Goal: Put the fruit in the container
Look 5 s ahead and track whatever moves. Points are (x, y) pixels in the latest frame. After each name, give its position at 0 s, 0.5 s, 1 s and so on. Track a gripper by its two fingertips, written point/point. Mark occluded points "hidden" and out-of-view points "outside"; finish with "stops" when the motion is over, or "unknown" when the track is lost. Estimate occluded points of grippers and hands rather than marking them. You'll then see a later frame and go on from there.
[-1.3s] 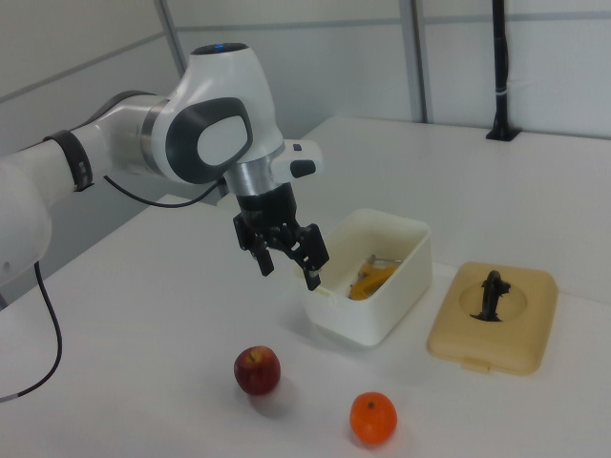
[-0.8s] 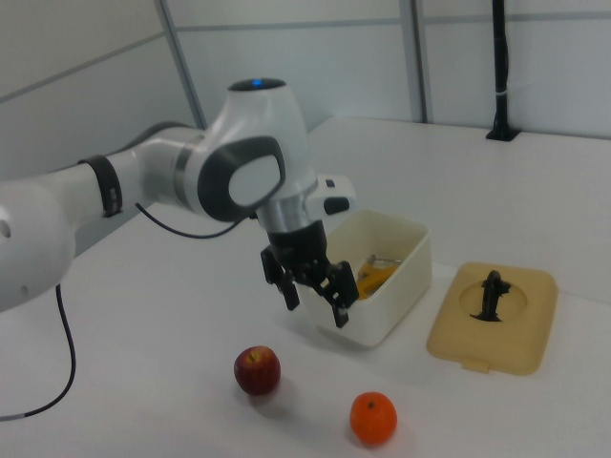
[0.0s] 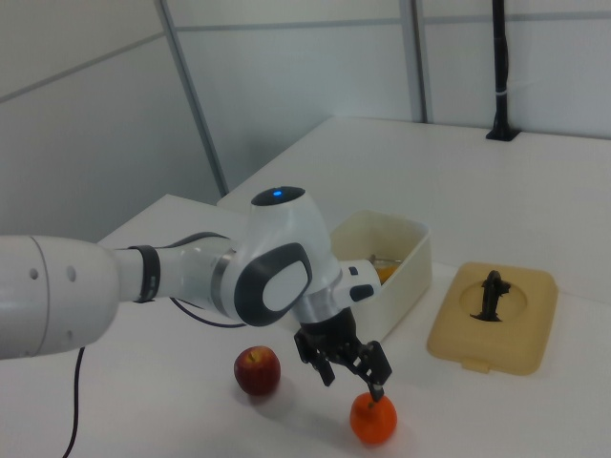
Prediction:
orange: (373, 418) (375, 418) (375, 410) (369, 370) (363, 330) (359, 299) stops
red apple: (257, 370) (257, 370) (257, 370) (257, 370) (257, 370) (257, 370) (257, 371) (258, 372) (261, 362) (275, 316) (289, 269)
gripper: (378, 396)/(333, 382) (399, 419)/(355, 406) (398, 422)/(364, 412) (386, 328)/(355, 310) (358, 276)/(336, 255) (363, 279)/(340, 254) (335, 292)/(307, 273) (280, 339)/(247, 325) (275, 379)/(243, 369) (282, 371)/(252, 362) (305, 285)/(277, 269)

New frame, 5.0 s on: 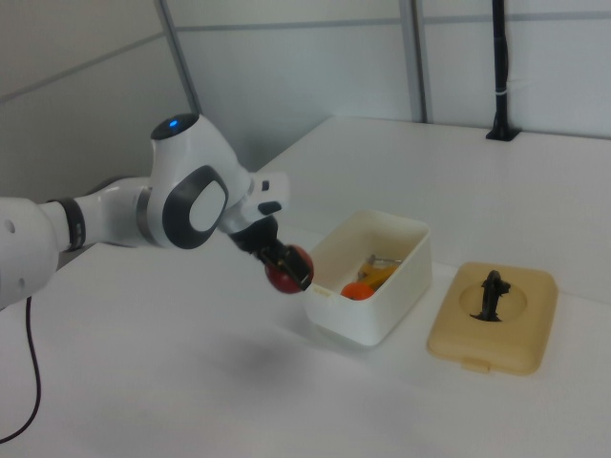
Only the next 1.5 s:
red apple: (289, 269) (303, 278) (317, 286) (326, 291)
gripper: (305, 285)/(277, 269) (345, 275)/(320, 254) (354, 271)/(328, 248) (346, 301)/(315, 282)

